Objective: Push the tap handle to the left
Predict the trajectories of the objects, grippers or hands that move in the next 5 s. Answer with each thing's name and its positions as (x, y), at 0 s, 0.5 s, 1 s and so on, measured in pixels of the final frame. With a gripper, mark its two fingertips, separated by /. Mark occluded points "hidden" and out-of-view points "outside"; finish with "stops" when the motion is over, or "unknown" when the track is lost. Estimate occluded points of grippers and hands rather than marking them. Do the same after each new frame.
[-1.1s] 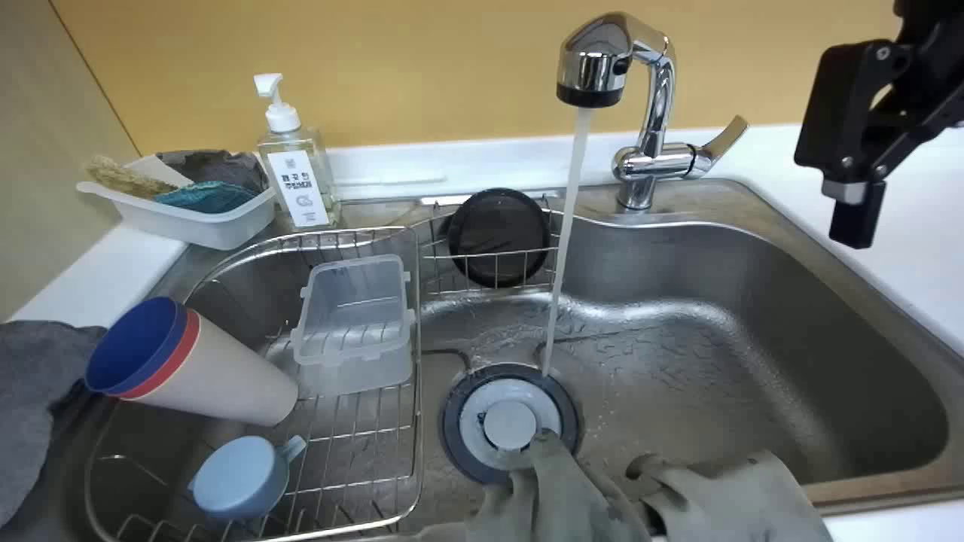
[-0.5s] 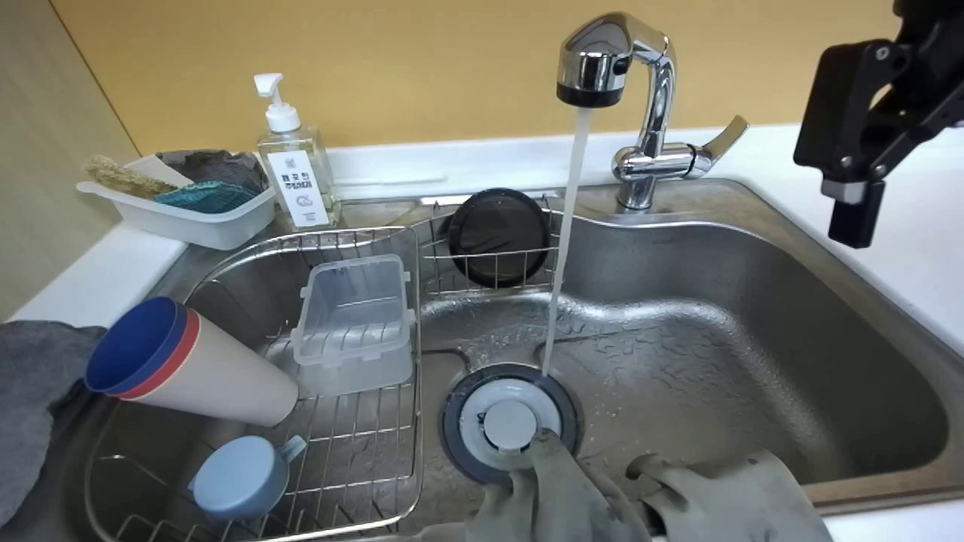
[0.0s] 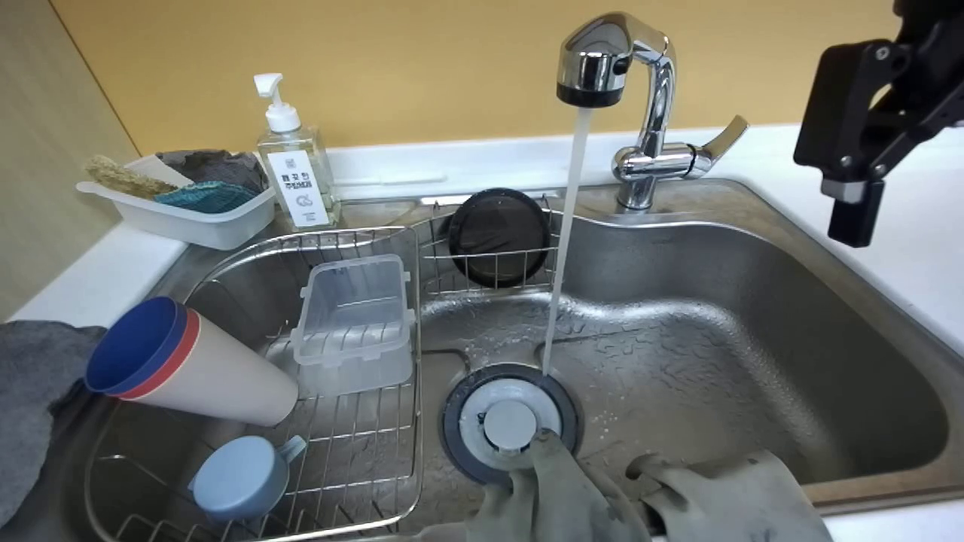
black robot gripper: (848, 241)/(962, 233) (824, 159)/(953, 147) (787, 114)/(902, 104) (759, 98)/(858, 92) (746, 104)/(834, 103) (733, 109)/(813, 112) (721, 115)/(798, 121) (704, 129)/(774, 142) (688, 122)/(754, 140) (674, 114)/(738, 136) (676, 105)/(741, 126)

